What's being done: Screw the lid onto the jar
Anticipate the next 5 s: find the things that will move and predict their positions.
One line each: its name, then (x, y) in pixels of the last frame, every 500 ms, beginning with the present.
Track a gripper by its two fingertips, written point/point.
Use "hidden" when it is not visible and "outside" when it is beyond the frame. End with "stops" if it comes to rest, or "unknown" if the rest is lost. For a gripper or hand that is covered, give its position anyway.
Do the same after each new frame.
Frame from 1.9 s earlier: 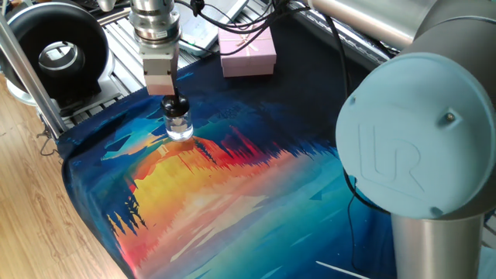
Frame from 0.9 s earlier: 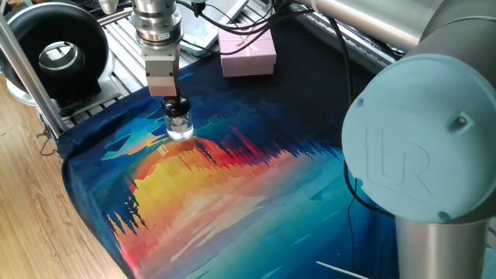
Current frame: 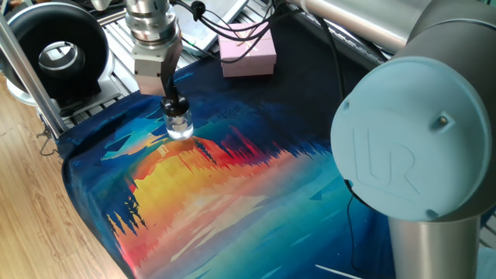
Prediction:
gripper: (168, 95)/(171, 88) (167, 93)/(171, 86) (165, 90)/(169, 84) (163, 91)/(168, 85) (162, 90)/(168, 84) (162, 90)/(173, 81) (163, 93)/(176, 81) (161, 93)/(174, 82) (160, 94)/(168, 81) (162, 94)/(165, 80) (164, 99)/(164, 85)

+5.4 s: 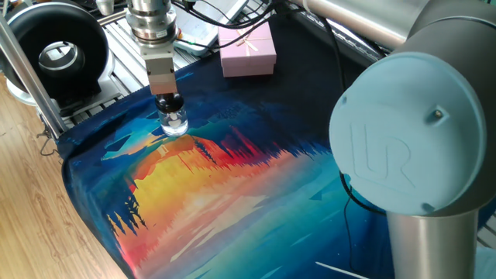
gripper: (165, 95)/(165, 88) (168, 94)/(167, 87) (170, 91)/(170, 84) (170, 91)/(170, 84) (170, 87)/(171, 85) (171, 86)/(172, 84) (174, 85)/(176, 83) (172, 85)/(174, 83) (167, 86)/(174, 81) (166, 86)/(173, 81) (163, 87)/(176, 77)

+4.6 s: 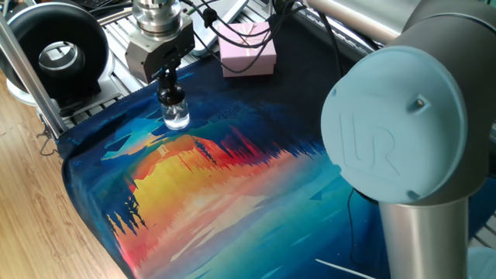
gripper: (162, 88)/(176, 78) (164, 87)/(176, 76) (162, 90)/(170, 78) (162, 88)/(166, 74) (160, 82)/(160, 74) (163, 85)/(162, 79) (165, 88)/(162, 74) (163, 86)/(162, 79) (164, 85)/(164, 78) (166, 85)/(167, 79) (165, 86)/(168, 80)

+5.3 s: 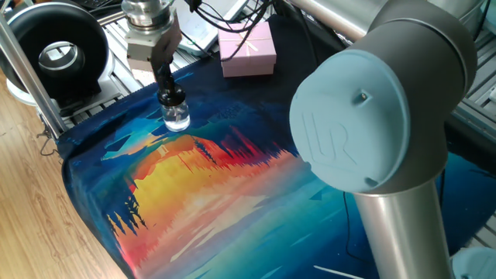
gripper: (166, 84)/(167, 82) (164, 83)/(166, 81) (161, 84)/(168, 79) (155, 88)/(169, 78) (156, 88)/(169, 75) (158, 92)/(164, 80) (159, 91)/(161, 82) (161, 86)/(162, 80) (163, 84)/(163, 82) stops

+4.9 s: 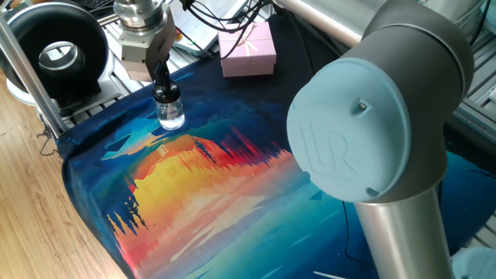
gripper: (164, 80)/(165, 78) (164, 81)/(165, 79) (162, 83)/(164, 80) (162, 81)/(163, 79) (162, 78)/(164, 76) (159, 79)/(161, 77) (157, 76)/(160, 74) (157, 75)/(159, 74) (150, 81)/(163, 73) stops

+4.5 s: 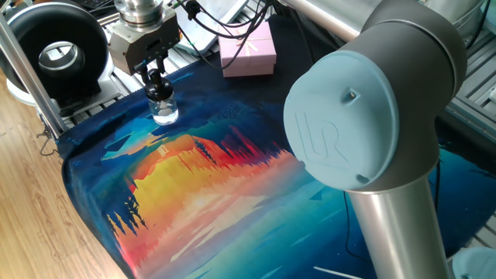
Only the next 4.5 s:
gripper: (149, 82)/(163, 72) (150, 83)/(160, 72) (151, 82)/(154, 69) (151, 85)/(151, 72) (153, 83)/(152, 76) (156, 80)/(156, 78) (157, 78)/(158, 76) stops

